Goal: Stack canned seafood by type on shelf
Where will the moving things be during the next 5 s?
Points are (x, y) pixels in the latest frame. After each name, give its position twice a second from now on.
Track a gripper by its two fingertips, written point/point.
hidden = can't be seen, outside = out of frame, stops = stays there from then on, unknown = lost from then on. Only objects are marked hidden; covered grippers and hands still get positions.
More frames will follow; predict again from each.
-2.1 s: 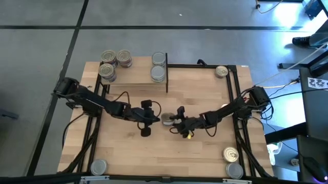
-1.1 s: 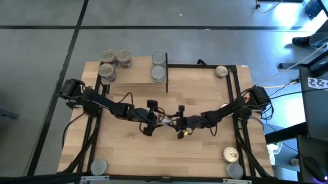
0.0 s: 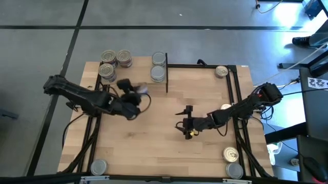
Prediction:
pull-tab can with pink label: (141, 90) (124, 73) (124, 72) hidden hidden hidden hidden hidden hidden hidden hidden
robot's left gripper: (141, 87)/(143, 93) (124, 72)/(127, 77) (123, 69)/(126, 75) (122, 70)/(126, 76) (123, 71)/(126, 78) (123, 71)/(126, 77) (122, 71)/(125, 77) (124, 70)/(127, 76) (121, 64)/(125, 73) (123, 66)/(127, 75) (123, 67)/(128, 76)

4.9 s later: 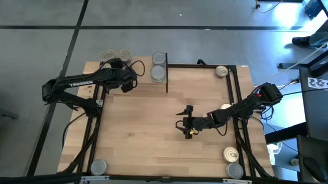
robot's left gripper: (123, 67)/(128, 76) (126, 71)/(130, 80) (126, 71)/(128, 76) (123, 66)/(125, 72) (124, 67)/(127, 73) (124, 66)/(126, 72) (125, 65)/(127, 71) (126, 65)/(129, 75) (128, 68)/(132, 78) (132, 73)/(137, 84) (138, 94)/(142, 105)

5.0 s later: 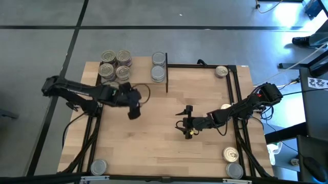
plain silver can: (99, 167) (99, 167) (99, 167) (98, 168) (107, 163) (121, 152) (140, 134) (152, 130) stops
robot's left gripper: (138, 94)/(142, 105) (131, 124)/(134, 135) (115, 148)/(120, 158) (100, 158)/(105, 169) (101, 155)/(104, 167) (122, 140)/(124, 151) (143, 126)/(144, 137) (151, 120)/(153, 131) (147, 126)/(147, 137) (143, 126)/(144, 135) (147, 130)/(147, 130)
robot's right gripper: (175, 127)/(176, 115) (175, 128)/(175, 116) (174, 128)/(175, 116) (174, 128)/(175, 116) (174, 128)/(175, 116) (174, 128)/(175, 116) (175, 128)/(175, 116) (176, 128)/(176, 116) (173, 132)/(173, 120) (170, 132)/(170, 121) (169, 131)/(170, 119)

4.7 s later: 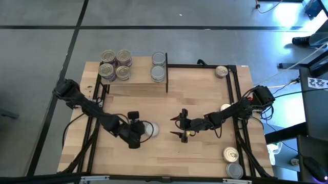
plain silver can: (152, 129) (152, 129) (152, 129) (152, 128) (150, 126) (149, 125) (148, 125) (148, 124) (148, 124) (148, 122) (150, 116)
robot's left gripper: (144, 127)/(145, 133) (147, 131)/(147, 131) (149, 130)/(149, 130) (147, 129)/(147, 129) (145, 128)/(145, 128) (144, 125)/(144, 125) stops
robot's right gripper: (170, 132)/(170, 120) (169, 131)/(170, 119) (168, 130)/(169, 119) (162, 137)/(159, 126) (157, 134)/(152, 126) (157, 129)/(152, 122) (155, 127)/(149, 122) (155, 126)/(148, 121) (155, 125)/(148, 120) (153, 124)/(150, 121) (154, 121)/(152, 118)

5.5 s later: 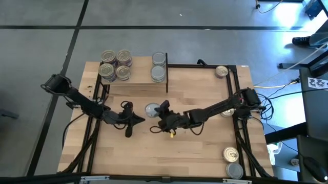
plain silver can: (153, 110) (147, 92) (138, 75) (138, 81) (141, 73) stops
robot's left gripper: (145, 120)/(145, 120) (145, 115)/(145, 118) (142, 116)/(143, 120) (139, 123)/(139, 127) (137, 127)/(138, 131) (137, 128)/(137, 131) (138, 128)/(138, 132) (145, 122)/(145, 127) (139, 100)/(141, 104) (140, 87)/(141, 88) (141, 83)/(142, 83)
robot's right gripper: (156, 112)/(155, 109) (151, 96)/(151, 91) (142, 80)/(142, 75) (141, 85)/(141, 81) (143, 78)/(144, 73) (141, 83)/(143, 75) (147, 94)/(147, 85) (174, 123)/(173, 115) (178, 121)/(179, 115) (179, 119)/(180, 114) (175, 120)/(177, 115)

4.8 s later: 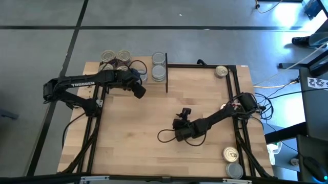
plain silver can: (140, 76) (141, 71) (141, 68) (141, 67) (142, 65) (143, 64) (143, 63) stops
robot's left gripper: (139, 86)/(140, 86) (143, 79)/(144, 79) (146, 73)/(147, 73) (147, 71)/(148, 72) (142, 67)/(143, 67) (144, 67)/(145, 68) (144, 64)/(145, 65) (145, 63)/(146, 64) (146, 70)/(147, 71) (150, 107)/(150, 108) (154, 115)/(154, 116)
robot's right gripper: (177, 120)/(178, 114) (175, 120)/(176, 115) (175, 120)/(176, 115) (175, 120)/(176, 114) (174, 120)/(176, 114) (174, 120)/(176, 115) (174, 120)/(175, 115) (174, 120)/(175, 115) (174, 120)/(175, 115) (188, 117)/(189, 111) (211, 122)/(213, 116)

